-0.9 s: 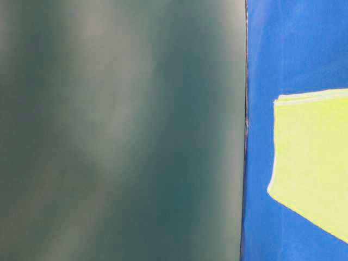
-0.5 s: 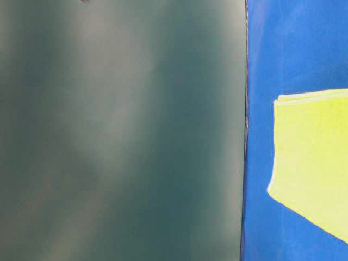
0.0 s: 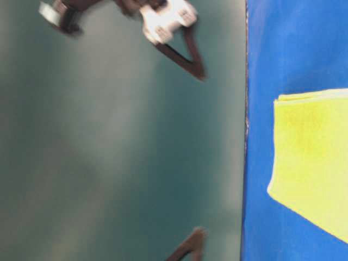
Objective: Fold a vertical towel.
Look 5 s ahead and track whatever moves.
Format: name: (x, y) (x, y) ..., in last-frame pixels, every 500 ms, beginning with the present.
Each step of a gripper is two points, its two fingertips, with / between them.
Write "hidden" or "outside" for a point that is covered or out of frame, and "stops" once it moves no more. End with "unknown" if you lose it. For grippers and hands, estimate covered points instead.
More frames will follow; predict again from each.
yellow towel: (314, 158) (314, 158) (314, 158) (312, 157) (304, 151) (295, 147) (286, 143) (305, 142) (322, 141) (323, 142) (324, 143)
left gripper: (198, 229)/(204, 231) (268, 194)/(273, 198) (275, 181)/(280, 184) (271, 182)/(275, 185) (255, 181)/(259, 184) (235, 180)/(239, 183) (215, 179)/(220, 182) (269, 185)/(274, 190) (319, 192)/(326, 198) (331, 195)/(341, 207) (333, 197)/(347, 214)
right gripper: (202, 80)/(206, 77) (272, 103)/(276, 100) (282, 110)/(286, 106) (276, 108)/(280, 105) (257, 105)/(262, 102) (235, 100)/(240, 97) (213, 96)/(218, 92) (254, 87)/(259, 83) (300, 81)/(306, 76) (324, 81)/(333, 77) (332, 83)/(345, 80)

